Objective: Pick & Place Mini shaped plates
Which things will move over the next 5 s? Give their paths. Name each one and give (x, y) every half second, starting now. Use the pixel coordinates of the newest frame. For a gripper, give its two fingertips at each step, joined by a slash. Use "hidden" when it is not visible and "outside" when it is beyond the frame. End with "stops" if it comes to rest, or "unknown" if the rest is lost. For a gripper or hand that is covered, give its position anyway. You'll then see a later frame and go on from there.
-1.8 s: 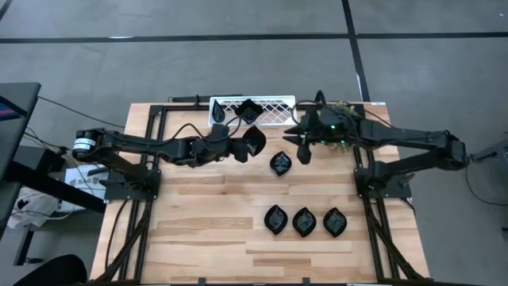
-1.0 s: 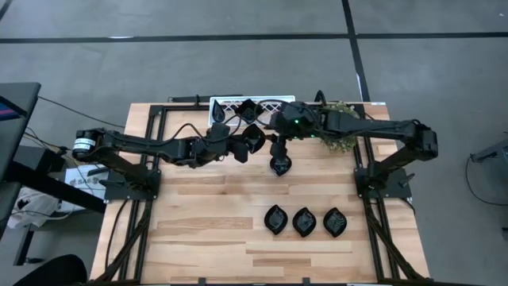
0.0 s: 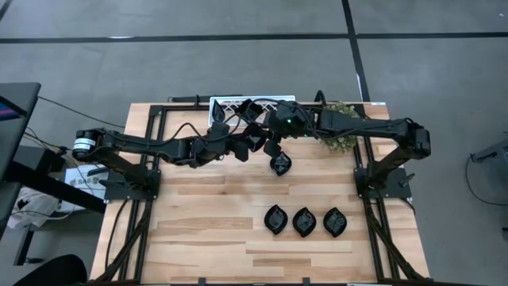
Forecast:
black leaf-shaped mini plate: (255, 137) (256, 139) (260, 135) (269, 122) (277, 110) stops
robot's left gripper: (245, 135)/(245, 135) (246, 135)/(246, 135) (245, 134)/(248, 136) (235, 124)/(241, 128) (232, 136)/(238, 140) (233, 140)/(238, 146) (218, 141)/(222, 146) stops
robot's right gripper: (258, 131)/(259, 127) (259, 129)/(259, 128) (259, 130)/(259, 130) (265, 123)/(265, 123) (282, 99)/(282, 99) (286, 95)/(286, 95) (279, 103)/(279, 103) (280, 103)/(280, 103) (282, 104)/(283, 103) (283, 101)/(284, 100) (290, 91)/(292, 90)

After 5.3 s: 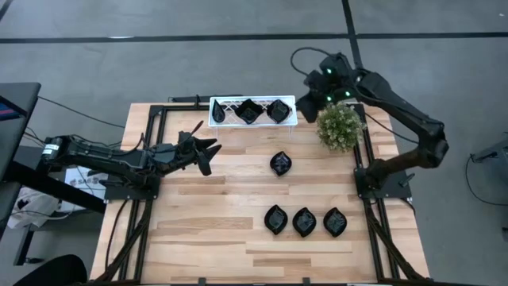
robot's left gripper: (218, 140)/(222, 146) (220, 145)/(224, 152) (222, 154)/(224, 161) (209, 151)/(210, 159) (209, 155)/(209, 163) (209, 158)/(209, 166) stops
robot's right gripper: (295, 103)/(296, 101) (299, 142)/(300, 140) (296, 161)/(298, 159) (293, 170)/(295, 169) (291, 173)/(294, 172) (288, 175)/(293, 174) (298, 173)/(304, 172) (306, 170)/(311, 168) (310, 169)/(315, 168) (292, 167)/(296, 167) (285, 167)/(289, 169)

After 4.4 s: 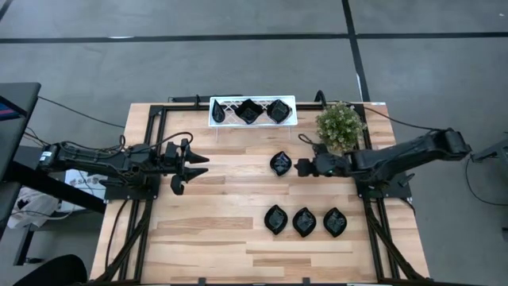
black leaf-shaped mini plate: (280, 164) (280, 164) (280, 164) (279, 164) (277, 168) (276, 174) (281, 175) (280, 155) (280, 136) (279, 117) (278, 103)
robot's right gripper: (293, 166)/(296, 166) (286, 167)/(290, 168) (282, 167)/(286, 168) (283, 167)/(285, 167) (283, 168)/(283, 168) (280, 173)/(280, 173) (286, 170)/(286, 170) (287, 150)/(287, 150) (292, 115)/(292, 115) (297, 104)/(297, 104) (288, 105)/(288, 105)

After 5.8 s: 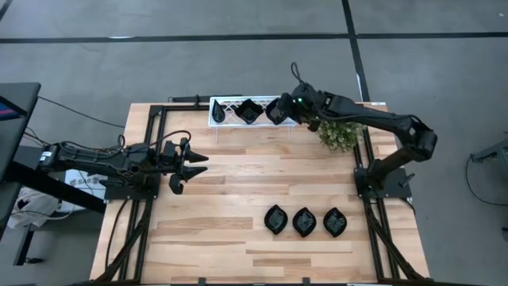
robot's right gripper: (285, 113)/(285, 113) (286, 112)/(286, 112) (286, 112)/(287, 112) (286, 110)/(288, 112) (291, 105)/(293, 106) (291, 139)/(293, 138) (296, 171)/(297, 170) (303, 191)/(304, 189) (341, 210)/(343, 208) (346, 217)/(348, 215) (343, 219)/(345, 218)

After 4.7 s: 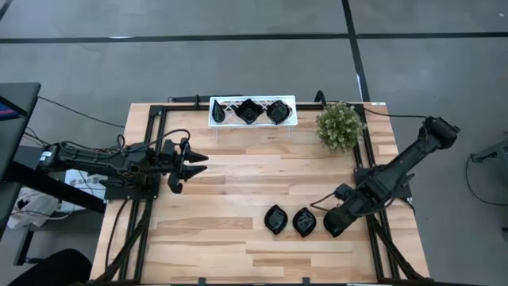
black leaf-shaped mini plate: (335, 222) (335, 222) (335, 222) (335, 222) (335, 222) (335, 222) (336, 222) (337, 222) (336, 219) (334, 216) (321, 205)
robot's right gripper: (345, 219)/(347, 217) (341, 220)/(343, 218) (341, 220)/(343, 218) (340, 220)/(347, 216) (340, 218)/(346, 214) (342, 223)/(349, 220) (345, 222)/(347, 222) (346, 222)/(346, 222) (344, 223)/(344, 223) (346, 216)/(346, 216) (334, 206)/(334, 206)

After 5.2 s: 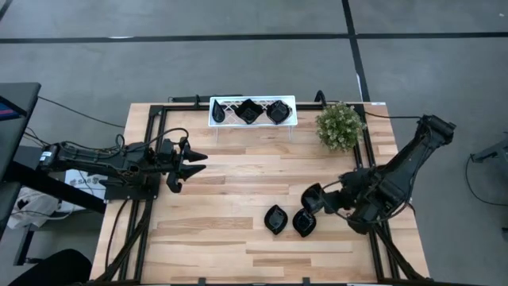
black leaf-shaped mini plate: (313, 199) (295, 170) (283, 133) (281, 118) (279, 106) (279, 109) (279, 111) stops
robot's right gripper: (325, 198)/(325, 198) (303, 168)/(303, 168) (293, 135)/(293, 135) (287, 111)/(287, 111) (286, 106)/(286, 106) (286, 109)/(286, 109) (288, 109)/(288, 109) (287, 109)/(288, 109) (287, 109)/(289, 109) (293, 117)/(295, 116) (299, 148)/(300, 147)

